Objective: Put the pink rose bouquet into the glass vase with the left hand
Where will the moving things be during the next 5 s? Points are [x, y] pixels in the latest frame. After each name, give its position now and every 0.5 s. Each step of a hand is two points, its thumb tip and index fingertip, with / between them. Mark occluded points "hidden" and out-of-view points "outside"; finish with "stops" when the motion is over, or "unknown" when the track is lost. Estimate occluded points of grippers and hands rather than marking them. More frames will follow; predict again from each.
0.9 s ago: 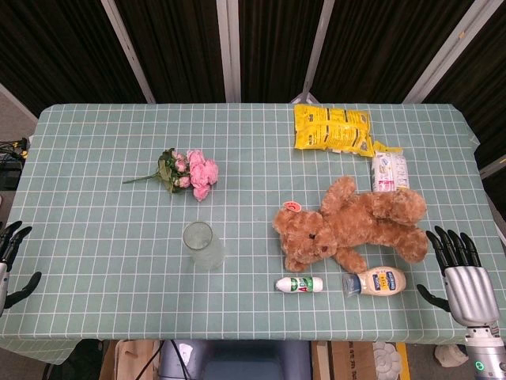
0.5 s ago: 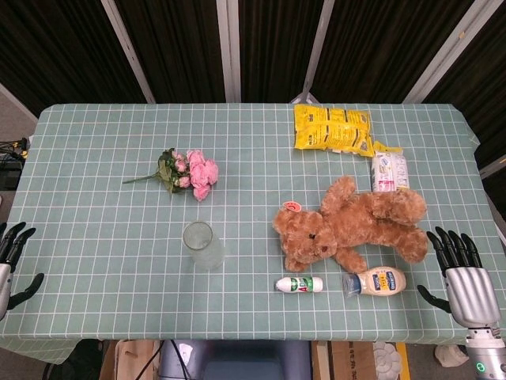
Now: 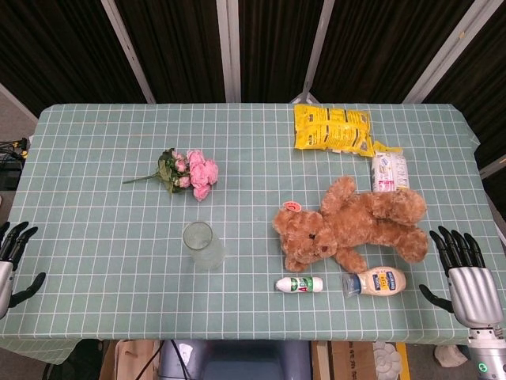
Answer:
pink rose bouquet: [184, 173] [184, 173] [184, 173] [184, 173] [184, 173] [185, 174] [182, 181] [172, 159] [150, 137] [153, 143] [179, 164]
left robot hand: [43, 274]/[37, 228] [61, 257]/[58, 211] [101, 218]/[102, 169] [136, 203]/[138, 156] [170, 195]/[173, 149] [186, 191]/[191, 154] [181, 191]/[187, 161] [173, 173]/[172, 137] [149, 162]/[150, 123] [144, 177]/[152, 136] [163, 199]/[173, 157]

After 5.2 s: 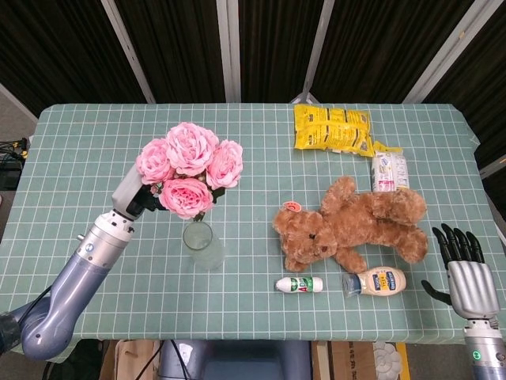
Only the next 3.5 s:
pink rose bouquet: [189, 173] [199, 189] [205, 212] [203, 227] [201, 232] stops
left robot hand: [171, 207]/[182, 165] [183, 221]/[191, 180] [188, 237]/[198, 192] [182, 249]/[202, 192] [172, 253]/[207, 189] [147, 245]/[167, 185] [95, 254]/[107, 200] [73, 272]/[72, 221]

